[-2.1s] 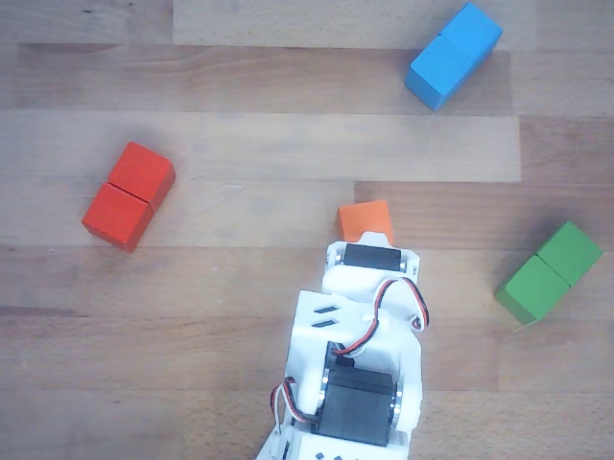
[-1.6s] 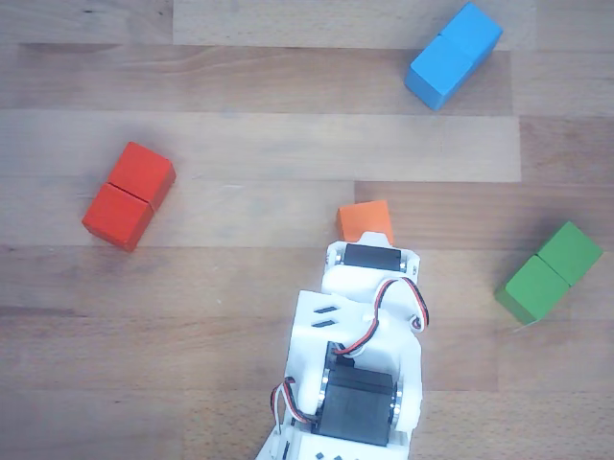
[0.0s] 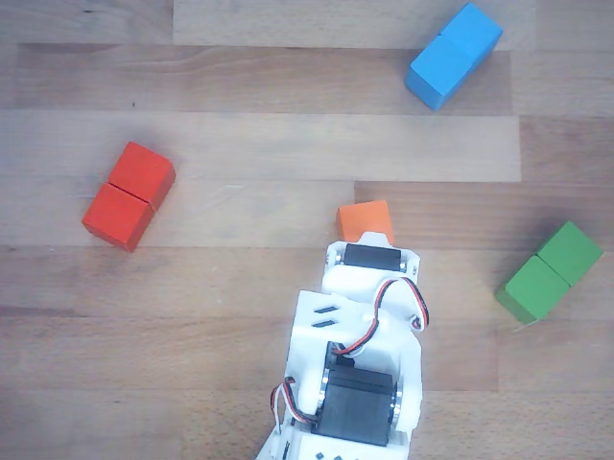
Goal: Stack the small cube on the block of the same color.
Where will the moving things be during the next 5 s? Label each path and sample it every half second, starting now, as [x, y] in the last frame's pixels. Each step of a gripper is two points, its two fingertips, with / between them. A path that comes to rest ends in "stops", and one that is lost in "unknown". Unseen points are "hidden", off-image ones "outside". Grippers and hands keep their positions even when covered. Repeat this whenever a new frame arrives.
white robot gripper: [374, 236]/[372, 247] [374, 236]/[372, 247] [374, 236]/[372, 247] [374, 236]/[372, 247] [374, 236]/[372, 247] [374, 236]/[372, 247] [378, 221]/[376, 232] [385, 196]/[383, 207] [392, 171]/[391, 182] [396, 164]/[395, 175] [408, 193]/[405, 205]

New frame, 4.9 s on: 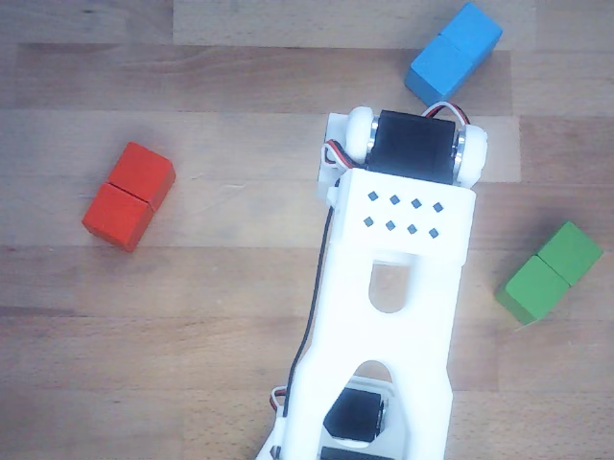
white robot gripper: [393, 190]/[391, 201] [466, 207]/[461, 218] [366, 182]/[366, 194] [391, 177]/[389, 189] [362, 174]/[362, 186] [375, 172]/[374, 183] [391, 181]/[390, 192] [353, 194]/[353, 205] [337, 204]/[338, 216] [357, 204]/[356, 216] [363, 218]/[362, 229]

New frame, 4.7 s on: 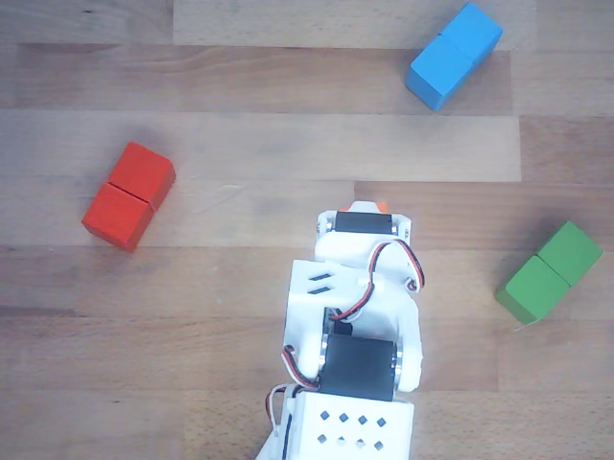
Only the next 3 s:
white robot gripper: [365, 204]/[364, 216] [362, 227]/[361, 238] [361, 236]/[360, 247] stops

